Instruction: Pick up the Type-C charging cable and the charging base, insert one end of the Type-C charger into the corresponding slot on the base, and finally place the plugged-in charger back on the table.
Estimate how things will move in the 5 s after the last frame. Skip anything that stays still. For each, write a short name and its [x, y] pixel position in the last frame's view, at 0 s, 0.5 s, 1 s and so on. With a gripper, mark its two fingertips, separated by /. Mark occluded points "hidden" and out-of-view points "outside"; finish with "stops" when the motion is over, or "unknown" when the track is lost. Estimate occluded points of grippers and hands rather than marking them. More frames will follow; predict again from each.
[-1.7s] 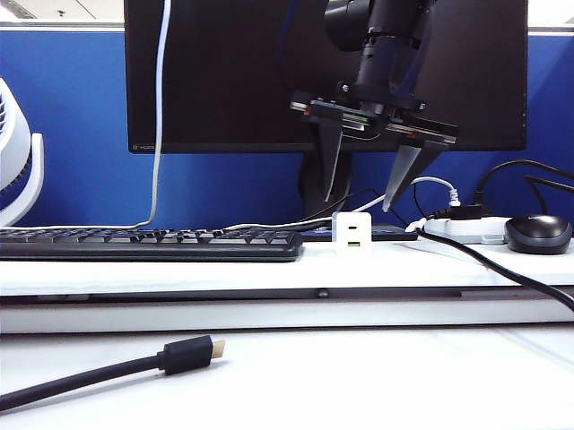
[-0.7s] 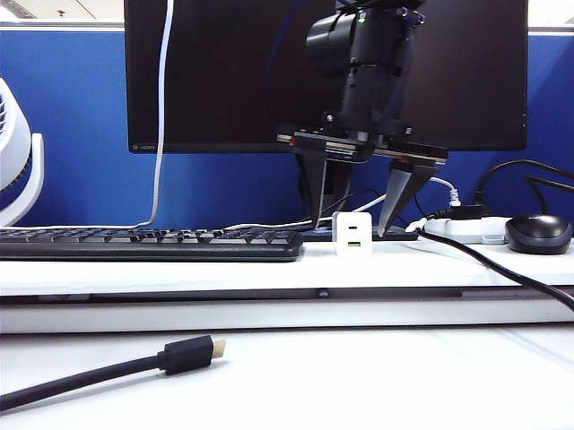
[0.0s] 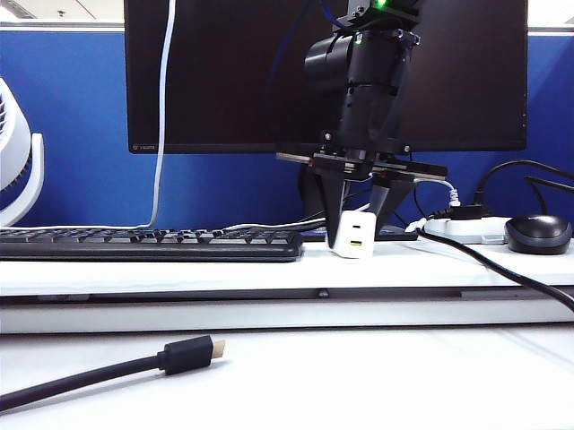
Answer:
white Type-C charging cable: [159, 166] [156, 166] [148, 166] [144, 164] [144, 162] [144, 161] [154, 161] [167, 161] [160, 161] stops
robot's right gripper: [332, 252]/[363, 256] [304, 54]/[327, 75] outside outside stops

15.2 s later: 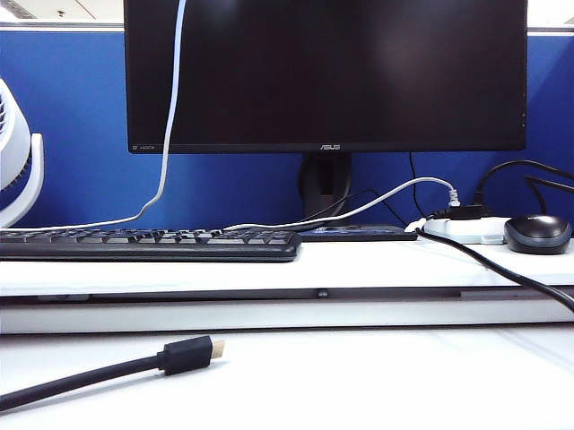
white Type-C charging cable: [164, 161] [156, 161] [156, 161] [156, 161] [156, 161] [154, 161] [151, 161] [149, 161] stops

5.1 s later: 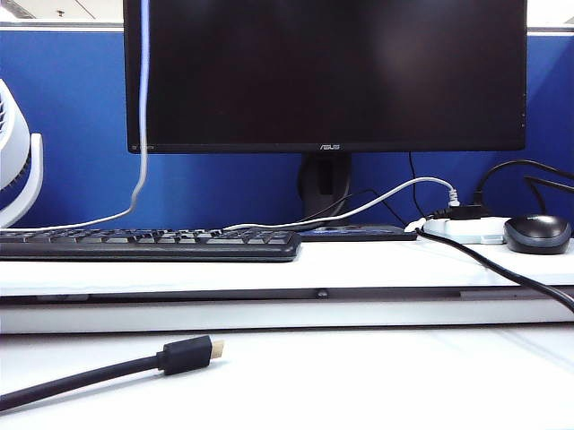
white Type-C charging cable: [143, 161] [105, 161] [114, 162] [173, 194] [234, 225] [214, 247] [193, 248] stops
robot's left gripper: outside outside outside outside [235, 133]/[239, 132] [219, 207]/[243, 203] [195, 169]/[217, 169] [172, 173]/[177, 182] [184, 201]/[180, 209] [192, 223]/[186, 232] [169, 232]/[162, 241]

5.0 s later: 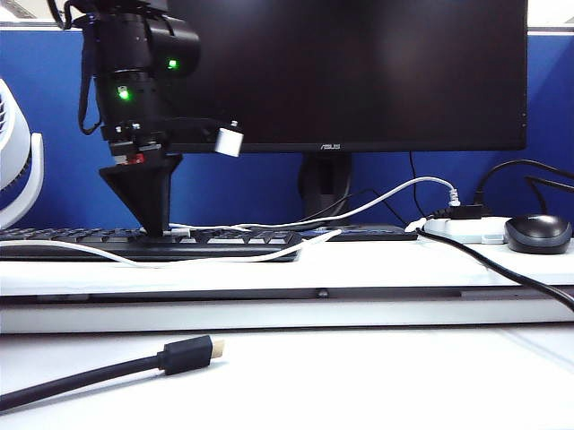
robot's left gripper: [167, 231]/[160, 241] [183, 228]/[177, 238] [189, 228]/[184, 236] [182, 234]/[181, 235] [172, 146]/[176, 150] [166, 156]/[166, 157] [185, 159]/[173, 168] [184, 207]/[169, 216] [184, 223]/[171, 234] [179, 234]/[166, 244] [173, 239]/[170, 241]

